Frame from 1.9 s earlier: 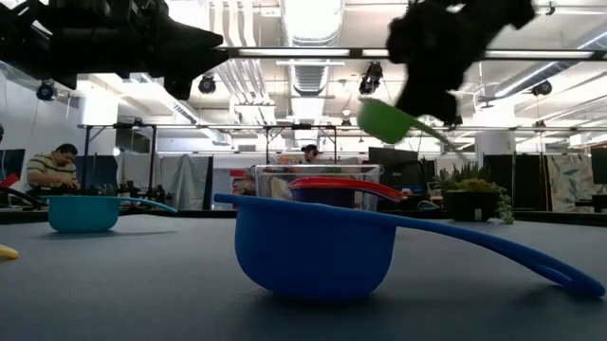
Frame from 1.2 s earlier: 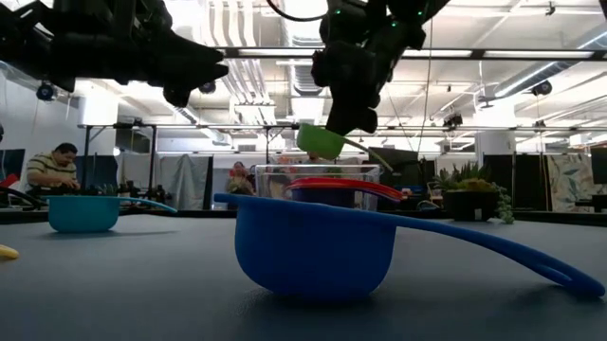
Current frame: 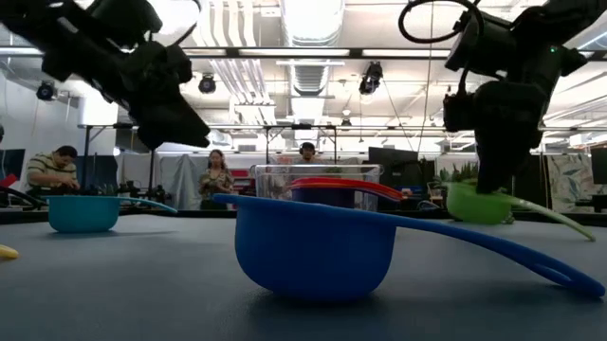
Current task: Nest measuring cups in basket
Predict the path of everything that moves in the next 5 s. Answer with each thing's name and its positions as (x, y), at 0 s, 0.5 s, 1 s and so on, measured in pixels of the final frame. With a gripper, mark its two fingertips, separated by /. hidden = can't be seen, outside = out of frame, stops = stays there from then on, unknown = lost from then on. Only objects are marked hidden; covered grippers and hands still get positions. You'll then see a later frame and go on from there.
teal measuring cup: (90, 212) (90, 212) (88, 208) (85, 203) (107, 200) (240, 121) (306, 142) (321, 162) (318, 169) stops
purple measuring cup: (326, 207) (326, 207) (326, 207) (326, 207) (326, 207) (326, 207) (326, 207) (323, 208) (315, 208) stops
red measuring cup: (329, 199) (329, 199) (329, 199) (329, 199) (329, 199) (329, 199) (329, 199) (326, 199) (318, 199) stops
orange measuring cup: (329, 193) (329, 193) (329, 193) (329, 193) (329, 193) (329, 193) (329, 193) (326, 194) (318, 193) stops
robot's left gripper: (207, 144)/(208, 134) (154, 153)/(152, 148) (101, 173)/(95, 165) (60, 217)/(48, 217) (103, 211)/(102, 211) (233, 130)/(233, 130) (303, 156)/(303, 156) (315, 184)/(314, 185) (317, 169)/(303, 172) (301, 119)/(288, 116) (303, 106)/(301, 101)
robot's right gripper: (480, 191)/(480, 192) (474, 182)/(474, 184) (474, 179)/(474, 186) (440, 137)/(439, 149) (425, 119)/(423, 131) (424, 112)/(421, 124) (439, 53)/(433, 71) (438, 69)/(433, 86) (433, 77)/(429, 92) (404, 91)/(402, 104) (369, 85)/(368, 98)

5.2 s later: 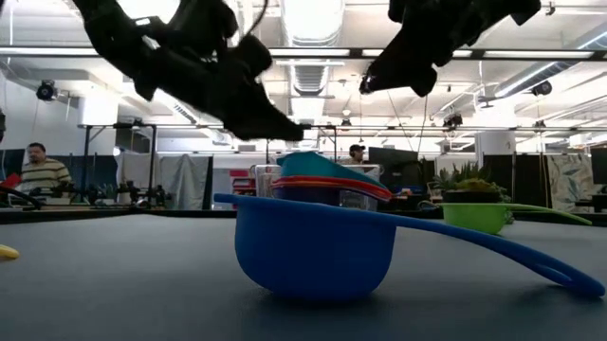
teal measuring cup: (315, 171) (312, 189) (312, 189) (312, 189) (313, 188) (310, 188) (305, 188) (303, 189) (306, 189) (311, 189) (312, 190)
robot's left gripper: (303, 140)/(303, 137) (308, 155)/(307, 153) (273, 101)/(271, 95) (259, 97)/(256, 91) (258, 98)/(255, 93) (257, 99)/(255, 93) (250, 111)/(245, 106) (244, 156)/(236, 150) (296, 199)/(290, 195) (327, 197)/(327, 195) (333, 188)/(333, 187)
robot's right gripper: (372, 73)/(371, 86) (372, 85)/(372, 96) (358, 133)/(359, 145) (334, 155)/(342, 174) (340, 173)/(346, 187) (339, 184)/(347, 196) (330, 171)/(341, 190) (324, 170)/(336, 188) (325, 170)/(337, 189) (331, 174)/(343, 191) (335, 174)/(345, 192)

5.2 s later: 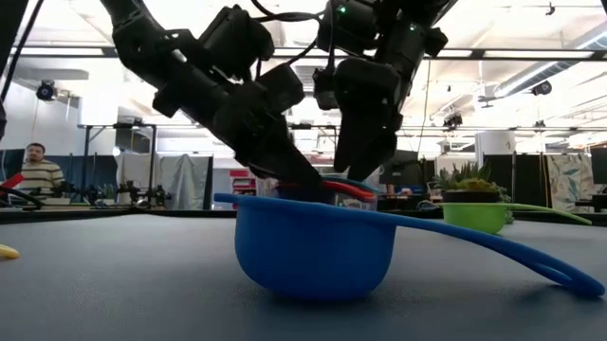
green measuring cup: (484, 217) (484, 217) (484, 217) (484, 217) (484, 217) (476, 207) (411, 165) (332, 126) (313, 159) (314, 170) (315, 182)
robot's left gripper: (323, 185)/(323, 184) (282, 114)/(279, 110) (248, 35)/(245, 28) (256, 37)/(253, 31) (249, 43)/(246, 37) (249, 43)/(246, 38) (249, 42)/(246, 37) (239, 39)/(236, 33) (219, 31)/(215, 26) (223, 40)/(219, 35) (223, 40)/(219, 35)
robot's right gripper: (342, 172)/(352, 189) (376, 131)/(381, 148) (450, 168)/(455, 174) (474, 197)/(480, 197) (481, 211)/(486, 211) (479, 209)/(480, 210) (406, 149)/(406, 149) (330, 129)/(330, 129) (321, 157)/(321, 157) (321, 155)/(328, 160) (350, 120)/(349, 131)

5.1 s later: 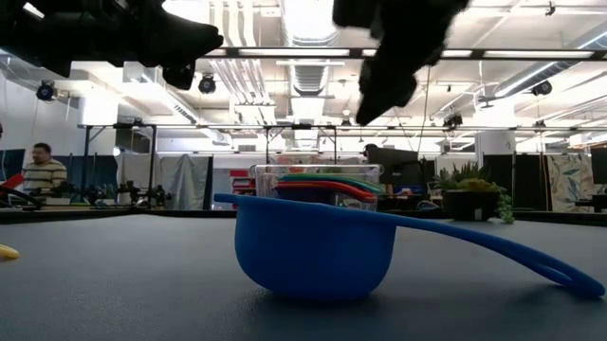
blue measuring cup: (341, 248) (341, 248) (341, 248) (331, 223) (317, 191) (304, 151) (303, 123) (314, 160) (317, 180) stops
robot's left gripper: (223, 40)/(219, 35) (224, 43)/(220, 37) (226, 50)/(222, 45) (226, 50)/(222, 45) (226, 51)/(222, 46) (226, 54)/(222, 49) (225, 56)/(222, 51) (226, 57)/(223, 53) (224, 60)/(222, 54) (140, 119)/(136, 111) outside
robot's right gripper: (367, 112)/(363, 125) (422, 134)/(399, 159) (490, 148)/(413, 199) (509, 284)/(437, 274) (469, 270)/(447, 264) (387, 168)/(383, 168) (353, 149)/(360, 148) (355, 158)/(362, 158) (357, 150)/(363, 150) (387, 78)/(388, 83) (400, 41)/(397, 53)

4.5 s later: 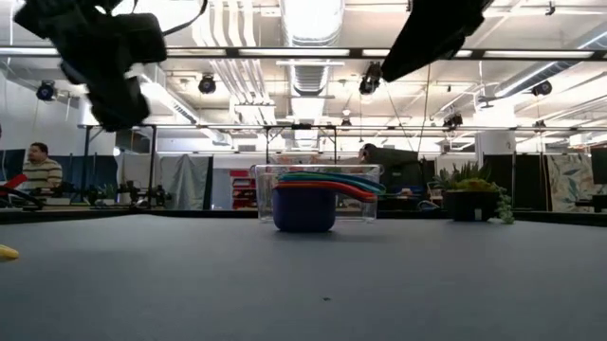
yellow measuring cup: (5, 252) (5, 252) (5, 252) (5, 251) (6, 238) (39, 182) (197, 141) (274, 147) (302, 158) (307, 169) (308, 174)
robot's left gripper: (140, 119)/(136, 111) outside outside outside outside (20, 189)/(20, 189) (210, 140)/(210, 140) (285, 135)/(285, 135) (312, 164)/(312, 164) (304, 171)/(295, 170) (276, 101)/(270, 96)
robot's right gripper: (387, 78)/(388, 83) (400, 41)/(397, 53) (391, 45)/(389, 53) (389, 49)/(387, 57) (388, 51)/(387, 59) (384, 56)/(383, 63) (393, 71)/(392, 76) (396, 84)/(397, 87) (400, 97)/(402, 101) (400, 97)/(402, 101) (391, 95)/(391, 105)

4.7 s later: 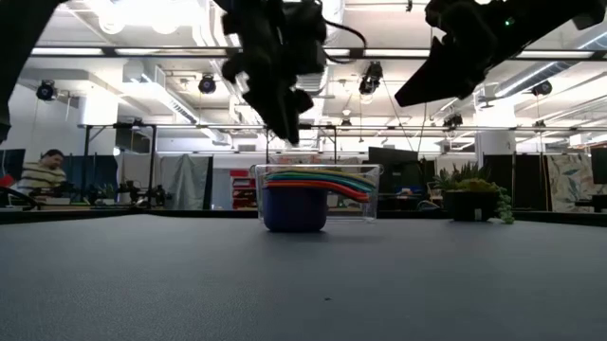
green measuring cup: (304, 184) (304, 184) (304, 184) (302, 184) (300, 184) (298, 184) (297, 184) (296, 184) (292, 183) (289, 182) (287, 180)
teal measuring cup: (303, 190) (303, 190) (302, 190) (300, 190) (298, 190) (296, 190) (295, 190) (294, 190) (291, 190) (287, 189) (285, 187)
blue measuring cup: (306, 180) (306, 180) (306, 180) (303, 180) (301, 179) (300, 179) (299, 179) (297, 179) (294, 178) (291, 177) (289, 176)
yellow measuring cup: (308, 174) (308, 174) (308, 174) (306, 174) (304, 174) (302, 174) (301, 174) (299, 173) (296, 173) (293, 173) (290, 171)
purple measuring cup: (298, 207) (298, 207) (297, 208) (295, 208) (293, 208) (292, 208) (291, 208) (290, 208) (286, 207) (282, 206) (279, 203)
red measuring cup: (301, 201) (301, 201) (300, 201) (298, 201) (296, 201) (294, 201) (294, 201) (292, 200) (288, 199) (285, 199) (282, 196)
orange measuring cup: (302, 196) (302, 196) (301, 196) (299, 196) (297, 196) (295, 196) (295, 196) (293, 196) (289, 195) (286, 194) (283, 191)
robot's left gripper: (293, 147)/(284, 142) (262, 77)/(259, 70) (225, 83)/(223, 76) (214, 91)/(211, 84) stops
robot's right gripper: (398, 99)/(400, 103) (384, 100)/(385, 112) (338, 131)/(347, 147) (318, 170)/(330, 183) (314, 180)/(328, 193) (313, 185)/(331, 198) (329, 200)/(345, 204) (338, 202)/(344, 202) (334, 196)/(337, 196) (335, 196)/(337, 196) (333, 201)/(335, 201)

